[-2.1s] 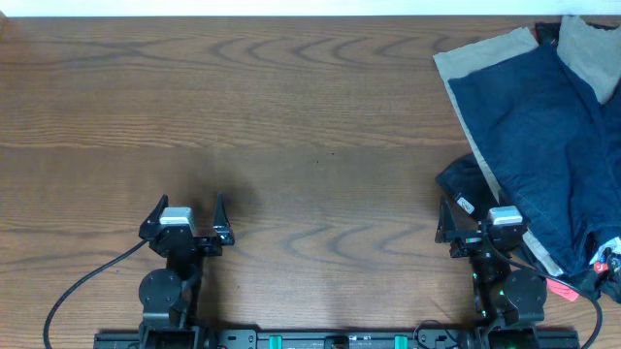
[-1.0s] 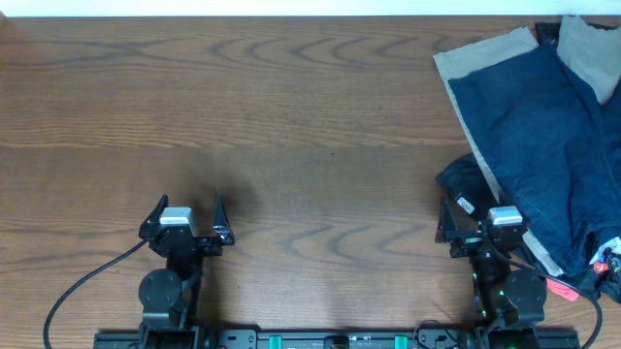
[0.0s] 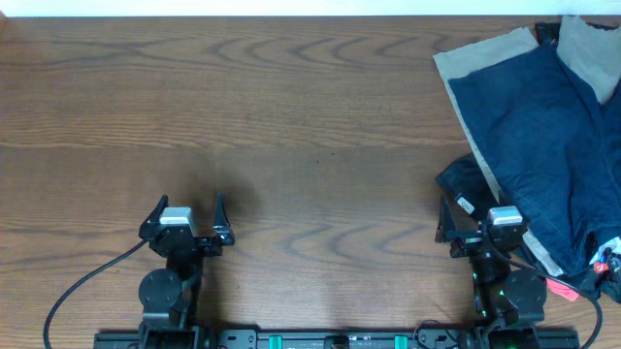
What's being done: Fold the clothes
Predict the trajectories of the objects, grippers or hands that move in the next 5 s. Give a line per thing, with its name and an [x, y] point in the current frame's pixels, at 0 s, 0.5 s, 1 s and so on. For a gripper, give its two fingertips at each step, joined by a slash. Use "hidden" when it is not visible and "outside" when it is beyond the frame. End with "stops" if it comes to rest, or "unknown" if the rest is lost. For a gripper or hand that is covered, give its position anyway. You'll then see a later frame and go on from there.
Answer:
navy blue shorts: [553, 150] [553, 150] [553, 150] [553, 150] [553, 150] [553, 150] [553, 150] [552, 147] [541, 143] [490, 147] [447, 150]
robot's left gripper: [171, 190]/[224, 192] [171, 190]/[224, 192] [171, 190]/[224, 192] [183, 191]/[233, 195] [188, 196]/[236, 195] [192, 198]/[240, 192] stops
robot's right gripper: [445, 197]/[498, 191] [445, 197]/[498, 191] [445, 197]/[498, 191] [451, 197]/[503, 195] [453, 184]/[506, 183] [470, 169]/[514, 172] [500, 184]/[524, 187] [514, 194]/[514, 194] [509, 150]/[509, 150] [399, 123]/[399, 123] [342, 153]/[379, 140]

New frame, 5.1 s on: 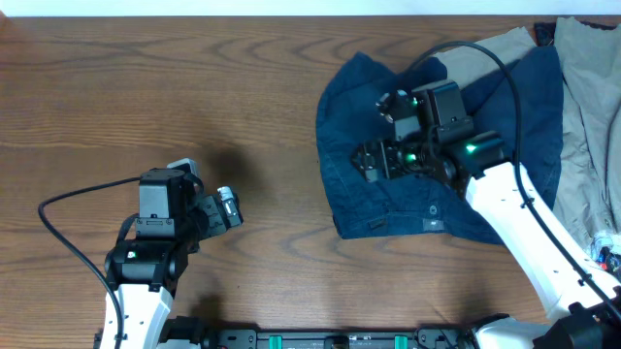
navy blue shorts: [439, 151] [439, 151] [440, 151] [413, 155] [345, 167] [287, 159] [283, 166] [277, 172] [265, 169] [264, 159] [265, 154]
robot's left gripper: [197, 200]/[242, 189] [253, 200]/[291, 191] [326, 216]/[362, 211] [360, 230]/[361, 230] [233, 181]/[233, 181] [177, 167]/[209, 136] [246, 252]/[286, 232] [239, 272]/[240, 271] [198, 245]/[199, 243] [187, 203]/[189, 200] [175, 249]/[209, 219]
robot's right gripper: [352, 158]/[393, 146] [426, 169]/[475, 173] [442, 176]/[492, 184] [442, 177]/[492, 184] [443, 179]/[493, 187] [433, 167]/[480, 175] [432, 158]/[479, 166] [433, 163]/[478, 170] [371, 152]/[408, 151] [345, 133]/[373, 140] [385, 171]/[428, 191]

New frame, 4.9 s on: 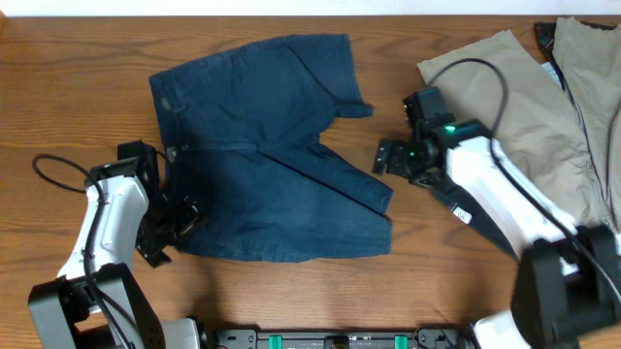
navy blue shorts: [265, 154] [265, 154] [265, 154] [265, 154] [265, 152] [266, 150] [269, 151] [287, 156] [317, 158] [317, 142] [310, 130]
robot's left gripper: [175, 246]/[209, 218] [172, 256]/[200, 221] [185, 249]/[203, 220] [191, 236]/[196, 228] [195, 235]/[199, 229] [194, 252]/[215, 221] [199, 232]/[202, 227] [227, 244]/[228, 243] [249, 256]/[250, 255] [226, 188]/[227, 187] [206, 139]/[207, 138]
robot's right gripper: [376, 167]/[419, 181] [369, 201]/[408, 227] [353, 240]/[389, 264] [356, 242]/[381, 264] [376, 234]/[376, 234] [390, 225]/[390, 225] [390, 225]/[390, 225] [422, 195]/[422, 195] [470, 171]/[470, 171] [452, 127]/[452, 127] [414, 77]/[414, 77]

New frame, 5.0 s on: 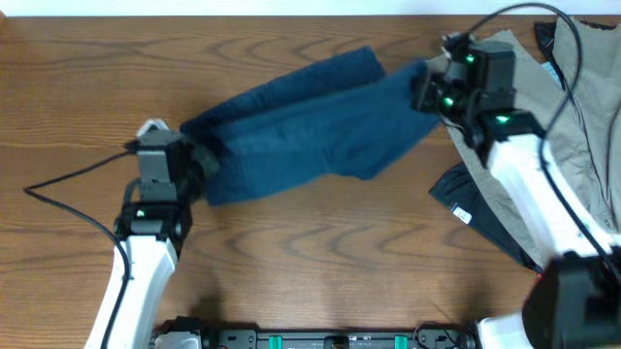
navy blue shorts: [310, 130] [292, 119] [288, 117] [306, 124] [325, 130] [337, 135] [343, 139] [344, 156] [325, 176] [307, 184] [302, 186]
robot's left gripper: [206, 139]/[207, 138] [195, 161]/[220, 130] [199, 175]/[228, 147] [202, 199]/[232, 171] [198, 193]/[232, 169] [217, 154]/[247, 136] [255, 150]/[283, 137] [264, 190]/[264, 189] [252, 187]/[253, 187] [247, 168]/[247, 168] [246, 165]/[247, 165]
robot's right gripper: [414, 77]/[414, 77] [367, 86]/[403, 95] [366, 92]/[389, 96] [360, 130]/[378, 132] [417, 162]/[438, 165] [430, 152]/[465, 158] [425, 143]/[463, 149] [418, 141]/[424, 141] [342, 175]/[342, 175] [268, 228]/[270, 226] [336, 170]/[350, 167]

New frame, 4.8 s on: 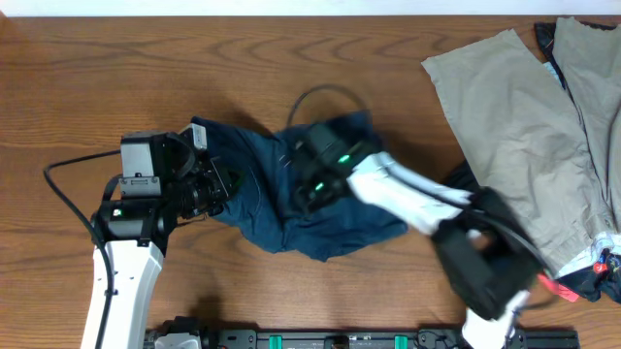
navy blue shorts: [302, 186] [302, 186] [322, 178] [334, 184] [336, 188] [339, 192] [339, 192] [299, 170] [118, 144] [104, 149] [98, 150]
robot's left gripper: [246, 165]/[247, 165] [248, 165]/[249, 164] [281, 151]/[282, 151] [342, 159]/[343, 158] [348, 170]/[359, 168] [291, 160]/[318, 156] [292, 175]/[314, 172] [259, 144]/[260, 143] [81, 173]/[96, 135] [155, 147]/[181, 117] [250, 192]/[293, 189]
robot's right gripper: [290, 208]/[300, 203] [390, 172]/[402, 170] [379, 196]/[388, 194] [354, 214]/[366, 211] [383, 225]/[408, 220] [424, 168]/[456, 170] [411, 175]/[444, 175] [411, 175]/[444, 176] [411, 173]/[443, 174] [402, 167]/[442, 169] [411, 158]/[456, 166]

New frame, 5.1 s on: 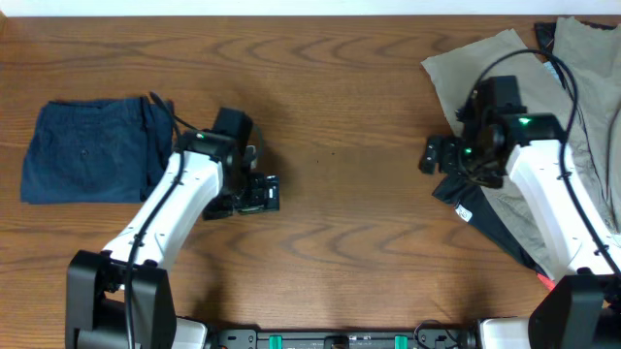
robot's left gripper: [240, 204]/[284, 200] [210, 186]/[263, 187] [178, 194]/[236, 196] [179, 194]/[237, 197] [179, 194]/[237, 196] [179, 195]/[237, 197] [179, 195]/[237, 197] [179, 195]/[237, 197] [179, 195]/[237, 197] [177, 195]/[235, 196] [154, 223]/[208, 212]
robot's right gripper: [422, 164]/[467, 175] [446, 158]/[495, 168] [467, 202]/[521, 208] [460, 241]/[513, 248] [464, 237]/[518, 242] [464, 200]/[521, 197] [459, 187]/[514, 183] [452, 195]/[505, 193] stops

